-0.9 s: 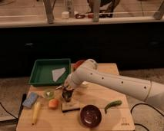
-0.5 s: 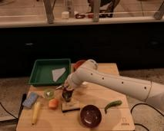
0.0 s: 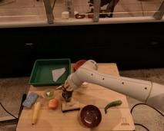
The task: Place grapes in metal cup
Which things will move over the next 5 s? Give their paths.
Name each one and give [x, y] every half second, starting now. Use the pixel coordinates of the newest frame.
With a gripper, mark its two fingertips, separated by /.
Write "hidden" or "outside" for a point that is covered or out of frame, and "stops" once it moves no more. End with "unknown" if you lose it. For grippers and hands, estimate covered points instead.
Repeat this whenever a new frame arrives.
robot gripper: [65, 88]/[68, 91] [65, 89]/[68, 91] [65, 89]/[68, 91] [65, 88]/[69, 90] [65, 87]/[68, 89] [64, 87]/[67, 89] [62, 84]/[69, 92] [60, 80]/[71, 94] [58, 77]/[73, 96] stops

